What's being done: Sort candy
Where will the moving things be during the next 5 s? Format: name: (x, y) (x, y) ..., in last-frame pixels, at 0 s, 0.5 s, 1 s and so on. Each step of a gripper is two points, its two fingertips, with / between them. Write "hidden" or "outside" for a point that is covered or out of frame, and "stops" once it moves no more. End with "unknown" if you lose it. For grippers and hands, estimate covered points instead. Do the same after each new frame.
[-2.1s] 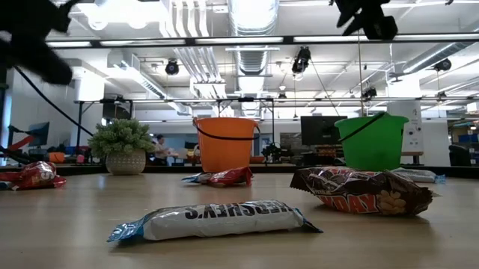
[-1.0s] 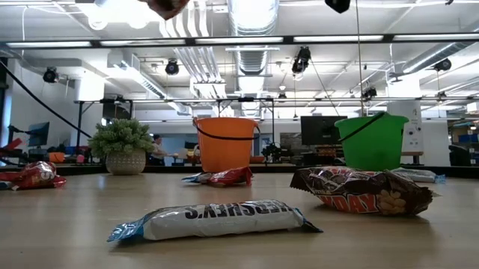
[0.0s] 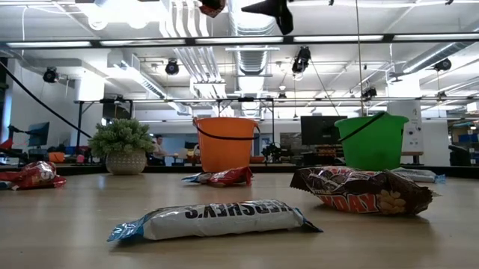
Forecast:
brown and orange candy bar: (213, 3) (224, 11) (229, 12) (231, 11) (231, 10) (255, 26) (296, 52) (337, 76) (360, 87) (369, 90) hidden
robot's left gripper: (217, 7)/(217, 7) (228, 19)/(228, 19) (234, 16)/(234, 16) (235, 16)/(235, 16) (235, 15)/(236, 15) (220, 1)/outside (197, 15)/(196, 14) (191, 20)/(190, 19) (184, 24)/(181, 23) stops
robot's right gripper: outside/(243, 7) outside/(237, 14) outside/(237, 16) (234, 6)/(236, 12) (235, 8)/(235, 9) (250, 25)/(250, 26) (295, 51)/(295, 52) (333, 75)/(333, 76) (365, 87)/(365, 88) (364, 87)/(368, 88) (361, 87)/(369, 89)

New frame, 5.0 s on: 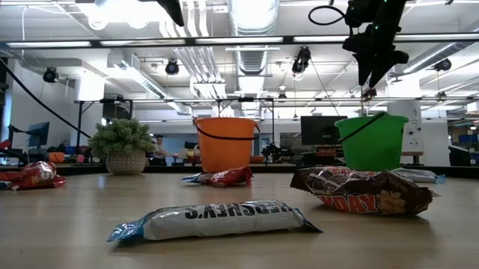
robot's left gripper: (182, 26)/(180, 24) (198, 52)/(193, 49) (217, 72)/(214, 65) (224, 110)/(223, 102) (224, 136)/(224, 127) (225, 148)/(226, 142) (231, 151)/(233, 144) (231, 159)/(233, 153) (224, 171)/(225, 166) (229, 186)/(230, 183) (229, 180)/(229, 179)
robot's right gripper: (361, 87)/(369, 89) (366, 87)/(375, 90) (375, 87)/(384, 89) (378, 84)/(388, 87) stops

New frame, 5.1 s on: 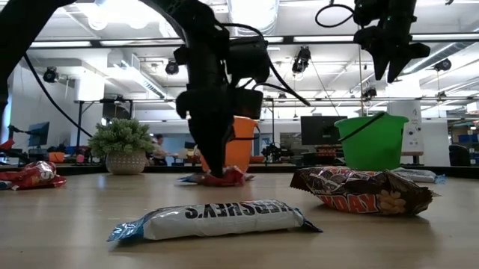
red wrapped candy bar: (222, 177) (269, 102) (266, 51) (269, 47) (270, 45) (271, 44) (271, 44) (271, 46) (302, 58) (333, 70) (364, 82)
robot's left gripper: (221, 177)/(220, 176) (264, 103)/(264, 103) (262, 51)/(262, 51) (265, 47)/(265, 47) (267, 44)/(267, 44) (268, 44)/(268, 44) (268, 43)/(268, 43) (265, 45)/(266, 45) (252, 54)/(253, 55) (242, 61)/(242, 62) (238, 64)/(238, 64)
robot's right gripper: (378, 81)/(388, 84) (370, 76)/(379, 81) (327, 35)/(332, 49) (298, 15)/(300, 33) (276, 31)/(280, 48) (269, 34)/(272, 50) (271, 41)/(271, 43) (274, 42)/(274, 44) (301, 52)/(301, 53) (341, 75)/(342, 75) (363, 81)/(363, 81)

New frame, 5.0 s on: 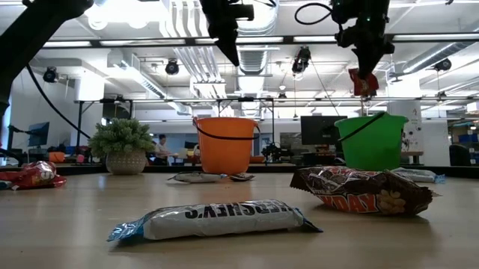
robot's left gripper: (238, 64)/(238, 64) (233, 66)/(233, 66) (228, 68)/(228, 68) (214, 72)/(213, 71) (221, 65)/(221, 60) (225, 65)/(222, 55) (226, 68)/(215, 55) (249, 58)/(232, 44) (249, 66)/(230, 52) (224, 44)/(206, 32) (213, 38)/(196, 27)
robot's right gripper: (363, 81)/(363, 81) (365, 81)/(367, 82) (363, 81)/(367, 82) (361, 81)/(365, 82) (361, 81)/(365, 82) (372, 79)/(377, 80) (367, 65)/(373, 68) (368, 47)/(375, 52) (368, 37)/(377, 44) (366, 15)/(375, 25) outside/(364, 9)

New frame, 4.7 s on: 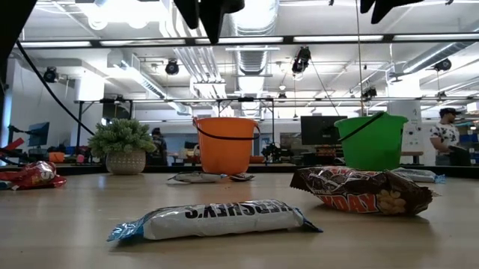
brown PayDay candy bar: (362, 191) (362, 191) (362, 191) (362, 191) (362, 191) (362, 191) (363, 191) (363, 192) (362, 183) (364, 170) hidden
robot's left gripper: (213, 42)/(194, 30) (215, 40)/(198, 30) (219, 47)/(206, 41) (215, 43)/(206, 37) (210, 38)/(203, 32) stops
robot's right gripper: (364, 8)/(373, 18) outside/(363, 2) outside outside/(354, 8) (341, 42)/(351, 61) (335, 97)/(348, 111) (346, 141)/(359, 149) (349, 175)/(360, 178) (353, 175)/(353, 175) (348, 68)/(348, 68) outside

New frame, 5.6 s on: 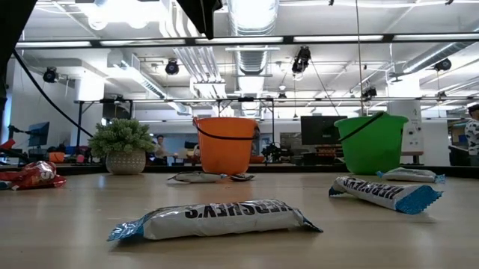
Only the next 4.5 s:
robot's left gripper: (210, 38)/(203, 33) (210, 39)/(203, 34) (210, 40)/(204, 37) (210, 40)/(205, 35) (201, 51)/(200, 43) (203, 74)/(204, 65) (169, 112)/(169, 105) (137, 114)/(132, 105) (82, 130)/(71, 123) (62, 143)/(51, 140)

